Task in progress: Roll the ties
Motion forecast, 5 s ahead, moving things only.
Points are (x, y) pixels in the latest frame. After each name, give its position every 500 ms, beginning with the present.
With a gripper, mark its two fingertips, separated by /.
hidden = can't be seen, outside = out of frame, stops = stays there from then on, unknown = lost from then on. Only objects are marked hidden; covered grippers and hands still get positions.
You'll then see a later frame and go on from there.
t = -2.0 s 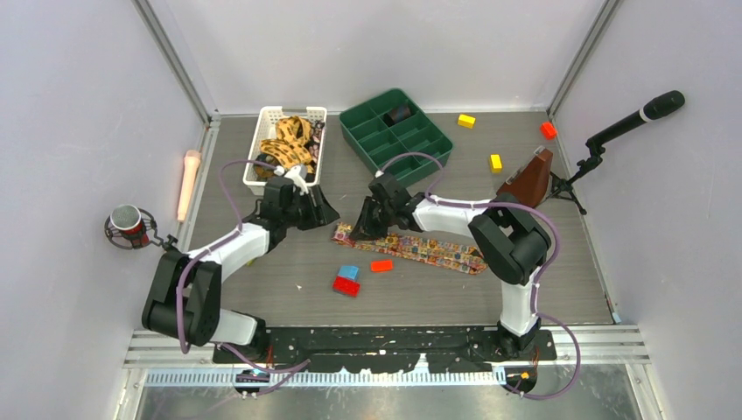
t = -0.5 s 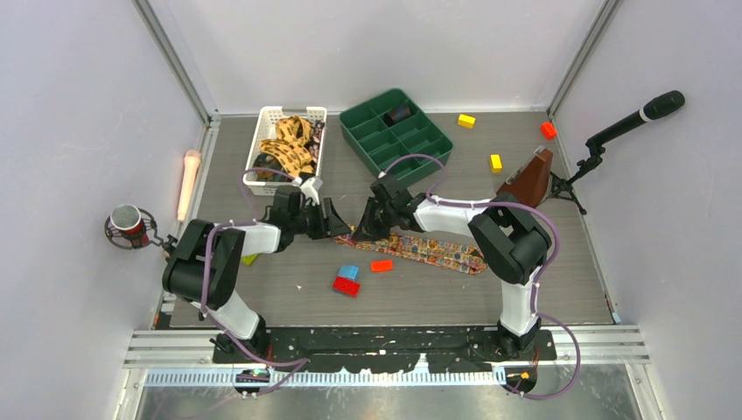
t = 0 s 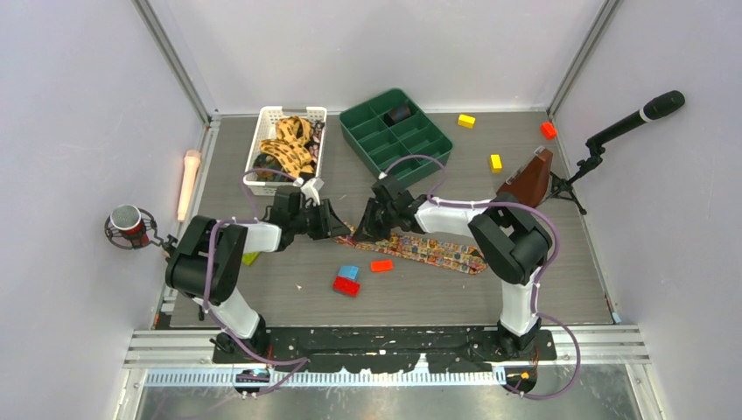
robot's left gripper: (344, 232)/(350, 231) (342, 226)/(349, 227) (335, 221)/(343, 224) (337, 220)/(344, 224) (339, 223)/(350, 229) (345, 225)/(357, 231) (353, 225)/(365, 231) (355, 226)/(366, 230) (360, 223)/(374, 229) (348, 218)/(360, 219) (332, 224)/(343, 222)
robot's right gripper: (355, 237)/(358, 238) (364, 227)/(372, 229) (387, 218)/(396, 220) (396, 216)/(406, 219) (405, 217)/(416, 220) (425, 214)/(436, 218) (430, 217)/(440, 221) (428, 218)/(439, 222) (425, 217)/(436, 221) (397, 225)/(406, 228) (361, 231)/(365, 232)

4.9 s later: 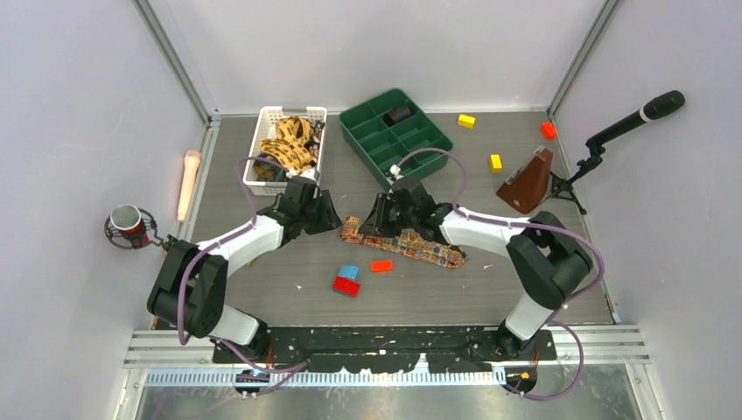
robot's left gripper: (330, 225)/(341, 223) (334, 220)/(345, 217) (336, 224)/(350, 219) (341, 227)/(356, 223) (346, 232)/(360, 227) (353, 232)/(361, 230) (350, 224)/(359, 223) (347, 217)/(358, 219) (349, 214)/(360, 218) (350, 211)/(361, 218) (354, 212)/(368, 222)
robot's right gripper: (361, 230)/(365, 231) (361, 231)/(363, 232) (365, 234)/(367, 234) (369, 235)/(371, 236) (370, 236)/(372, 236) (370, 235)/(372, 236) (375, 227)/(376, 227) (397, 215)/(398, 216) (421, 217)/(423, 218) (432, 222)/(434, 222) (435, 225)/(439, 227)

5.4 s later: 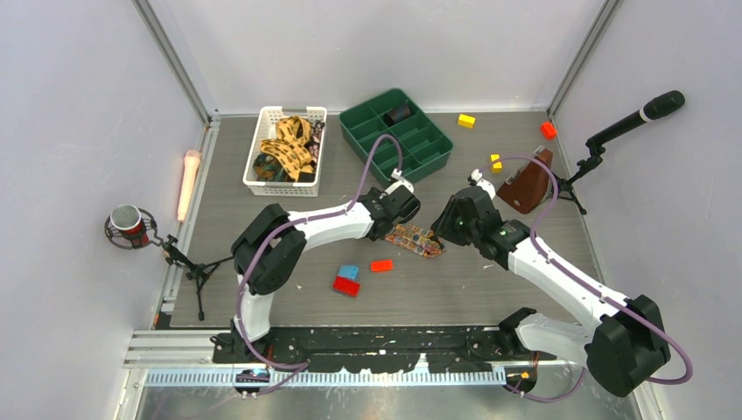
robot's left gripper: (361, 216)/(375, 226) (367, 221)/(383, 231) (366, 215)/(382, 225) (360, 204)/(378, 212) (348, 210)/(364, 211) (347, 205)/(361, 204) (348, 210)/(363, 208) (357, 211)/(370, 211) (358, 218)/(372, 218) (362, 221)/(376, 221) (366, 222)/(374, 222)
robot's right gripper: (434, 227)/(443, 231) (434, 227)/(444, 231) (429, 226)/(439, 231) (407, 229)/(414, 233) (385, 221)/(391, 224) (374, 221)/(379, 224) (376, 224)/(380, 227) stops

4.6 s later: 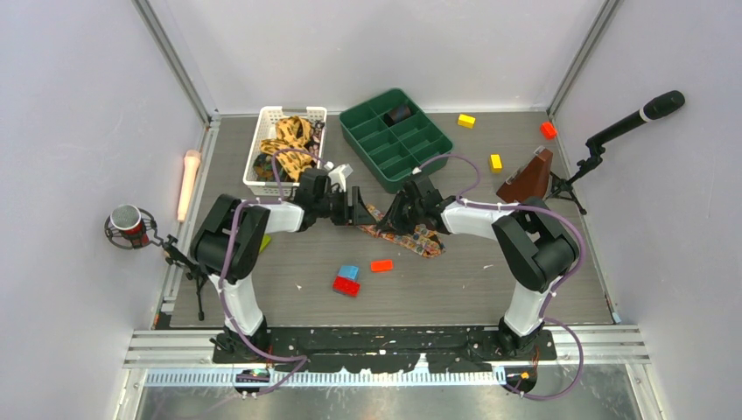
robot's left gripper: (364, 221)/(376, 221) (366, 222)/(373, 222) (361, 219)/(370, 219) (359, 217)/(368, 218) (360, 217)/(369, 219) (365, 216)/(374, 218) (369, 214)/(378, 218) (363, 209)/(373, 213) (368, 207)/(377, 212) (373, 207)/(388, 216) (382, 213)/(398, 221)
robot's right gripper: (379, 226)/(384, 229) (380, 226)/(385, 228) (391, 216)/(398, 219) (410, 229)/(416, 231) (414, 236)/(419, 237) (417, 240)/(423, 242) (423, 224)/(429, 226) (433, 219)/(440, 221) (439, 218)/(446, 220) (445, 218)/(454, 221) (447, 219)/(457, 222)

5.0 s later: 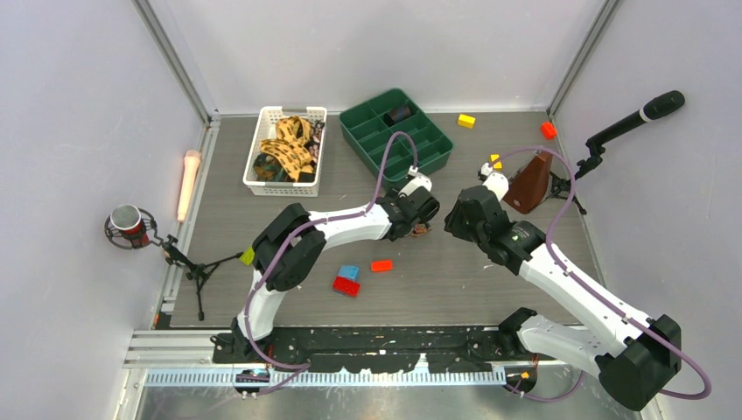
colorful patterned tie: (414, 226) (409, 224) (403, 220) (402, 218) (402, 218) (402, 218) stops
robot's left gripper: (383, 213)/(398, 221) (383, 212)/(398, 219) (370, 201)/(378, 203) (364, 225)/(365, 225) (367, 232)/(368, 232) (370, 231)/(371, 231) (371, 230)/(372, 230) (373, 229)/(373, 229) (369, 233)/(370, 233) (373, 237)/(373, 237) (377, 235)/(377, 235)
robot's right gripper: (447, 219)/(457, 222) (446, 220)/(455, 223) (417, 211)/(426, 214) (407, 193)/(408, 194) (393, 194)/(394, 195) (384, 199)/(385, 199) (380, 206)/(380, 206) (382, 211)/(383, 212) (394, 191)/(401, 193) (409, 203)/(411, 204) (408, 212)/(408, 213)

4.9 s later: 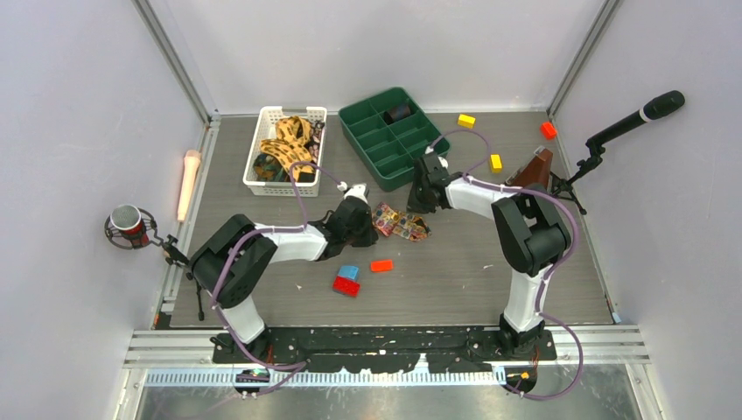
robot's left gripper: (376, 236)/(377, 235) (379, 233)/(380, 233) (372, 233)/(373, 233) (362, 200)/(362, 200) (361, 196)/(366, 196) (371, 196)/(375, 196) (371, 212)/(374, 212) (373, 220)/(375, 220) (374, 227)/(376, 227) (367, 242)/(369, 242) (350, 232)/(355, 231)
robot's right gripper: (409, 210)/(410, 210) (405, 225)/(405, 225) (414, 219)/(419, 220) (390, 212)/(390, 213) (390, 221)/(391, 221) (394, 222)/(394, 222) (394, 222)/(395, 222) (393, 224)/(395, 225) (395, 228)/(397, 228) (396, 232)/(399, 232) (393, 224)/(398, 224)

